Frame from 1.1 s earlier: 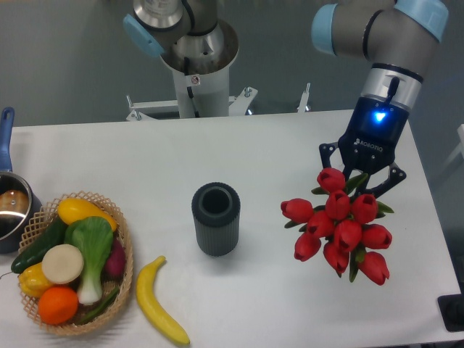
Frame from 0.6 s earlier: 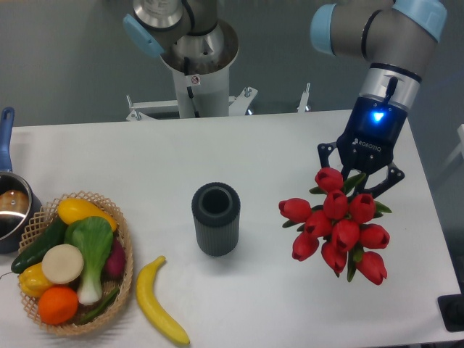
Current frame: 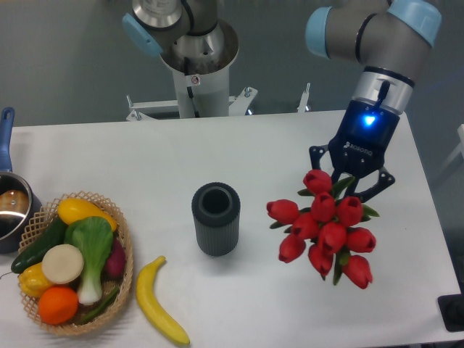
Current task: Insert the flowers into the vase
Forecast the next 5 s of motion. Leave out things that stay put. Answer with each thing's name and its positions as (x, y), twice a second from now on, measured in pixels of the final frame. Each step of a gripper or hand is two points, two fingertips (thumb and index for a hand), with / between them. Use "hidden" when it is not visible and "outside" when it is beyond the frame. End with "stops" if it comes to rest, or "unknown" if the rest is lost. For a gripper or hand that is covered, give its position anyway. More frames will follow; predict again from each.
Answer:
red tulip bouquet: (326, 225) (269, 213) (246, 186) (223, 159) (210, 145) (213, 154) (217, 166) (224, 179) (227, 193) (224, 203) (220, 203)
gripper: (338, 220)/(323, 214) (284, 224)/(273, 217) (241, 208)/(232, 199) (220, 189)/(211, 180) (211, 179)/(202, 170) (212, 184)/(203, 175) (213, 194)/(205, 185) (221, 200)/(213, 192) (227, 211)/(219, 203) (227, 219)/(219, 211) (221, 217)/(211, 207)

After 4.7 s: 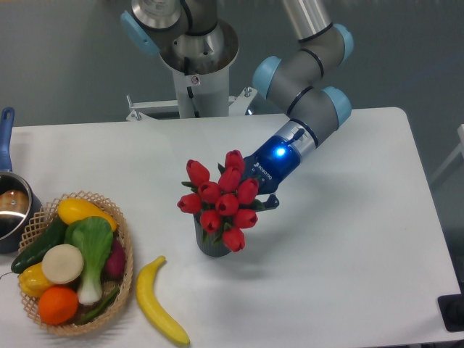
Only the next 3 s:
red tulip bouquet: (221, 205) (218, 202) (216, 199) (215, 199) (216, 199) (216, 199) (204, 197)
human hand: outside outside outside outside outside (196, 299)/(212, 286) (185, 253)/(227, 235)
gripper: (223, 218)/(215, 210) (222, 218)/(208, 203) (238, 219)/(205, 186) (239, 205)/(205, 176) (269, 179)/(230, 157) (372, 129)/(324, 123) (427, 87)/(376, 88)

